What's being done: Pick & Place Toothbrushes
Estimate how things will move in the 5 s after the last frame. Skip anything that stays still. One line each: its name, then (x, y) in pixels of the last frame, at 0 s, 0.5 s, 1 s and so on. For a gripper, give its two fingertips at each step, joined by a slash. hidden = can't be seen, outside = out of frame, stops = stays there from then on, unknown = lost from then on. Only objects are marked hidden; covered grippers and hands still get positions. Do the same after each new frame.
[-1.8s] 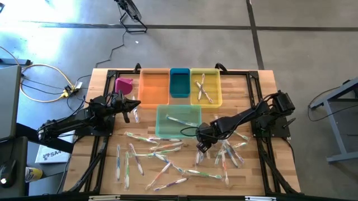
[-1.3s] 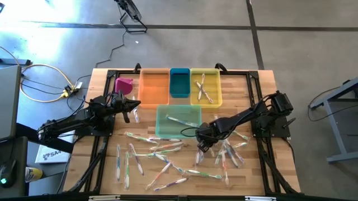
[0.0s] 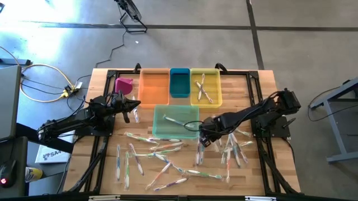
pink wrapped toothbrush: (212, 138) (207, 122) (197, 100) (190, 81) (184, 73) (175, 71) (180, 70) (180, 75) (180, 79) (179, 83) (179, 83)
robot's right gripper: (211, 138)/(211, 137) (207, 125)/(208, 125) (195, 105)/(195, 105) (189, 80)/(190, 80) (182, 76)/(182, 76) (174, 72)/(174, 72) (181, 71)/(181, 71) (181, 77)/(181, 77) (181, 81)/(182, 80) (180, 80)/(183, 77) (179, 77)/(181, 75)

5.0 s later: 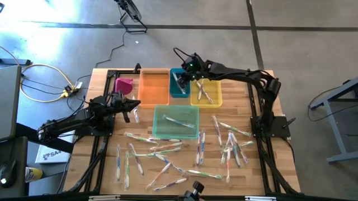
robot's right gripper: (179, 77)/(181, 75) (177, 80)/(178, 79) (172, 80)/(172, 80) (168, 84)/(168, 84) (173, 95)/(173, 95) (193, 102)/(193, 102) (205, 112)/(205, 112) (211, 115)/(211, 115) (213, 122)/(213, 122) (225, 122)/(225, 122) (223, 123)/(226, 120)

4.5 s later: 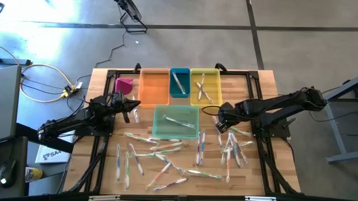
green wrapped toothbrush: (235, 130) (235, 130) (235, 130) (235, 130) (234, 131) (232, 131) (226, 124) (214, 115) (202, 105) (193, 98) (187, 97)
robot's left gripper: (141, 103)/(141, 103) (141, 103)/(141, 103) (141, 103)/(141, 103) (141, 103)/(141, 103) (141, 103)/(141, 103) (141, 103)/(141, 103) (141, 103)/(141, 103) (141, 102)/(141, 102) (140, 100)/(140, 100) (142, 99)/(142, 99) (148, 99)/(148, 99)
robot's right gripper: (225, 122)/(225, 122) (223, 123)/(226, 120) (224, 128)/(228, 124) (226, 129)/(230, 125) (226, 128)/(228, 126) (226, 124)/(227, 124) (221, 118)/(222, 118) (207, 108)/(207, 108) (198, 97)/(198, 97) (189, 94)/(189, 94) (186, 94)/(186, 93)

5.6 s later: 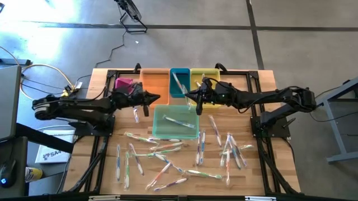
robot's left gripper: (161, 97)/(161, 97) (171, 97)/(171, 97) (177, 98)/(177, 98) (179, 94)/(180, 99) (181, 96)/(181, 101) (185, 95)/(185, 100) (189, 96)/(188, 102) (189, 97)/(189, 103) (189, 97)/(189, 102) (189, 99)/(189, 100) (189, 100)/(189, 100)

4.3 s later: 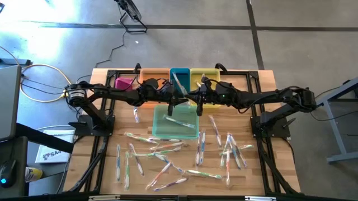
green wrapped toothbrush: (187, 97) (187, 97) (187, 98) (184, 92) (175, 83) (164, 78) (154, 79) (150, 81) (150, 84) (150, 87) (154, 90)
robot's left gripper: (189, 98)/(189, 100) (189, 99)/(189, 100) (189, 99)/(189, 99) (186, 94)/(186, 94) (179, 82)/(179, 82) (167, 74)/(167, 75) (154, 78)/(154, 78) (153, 81)/(153, 81) (152, 85)/(153, 85) (151, 88)/(151, 88) (152, 84)/(154, 86)
robot's right gripper: (185, 94)/(185, 94) (185, 95)/(185, 94) (185, 99)/(186, 93) (199, 97)/(202, 89) (204, 100)/(207, 93) stops

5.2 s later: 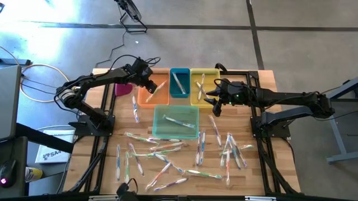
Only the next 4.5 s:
robot's left gripper: (152, 83)/(155, 85) (159, 77)/(159, 78) (160, 78)/(160, 78) (168, 84)/(168, 84) (158, 89)/(158, 89) (151, 92)/(151, 92) stops
robot's right gripper: (204, 99)/(206, 94) (204, 99)/(206, 94) (204, 99)/(206, 94) (205, 97)/(206, 94) (212, 96)/(212, 96) (214, 106)/(214, 106) (208, 114)/(208, 114) (217, 121)/(217, 121) (217, 121)/(218, 121) (218, 127)/(223, 124)

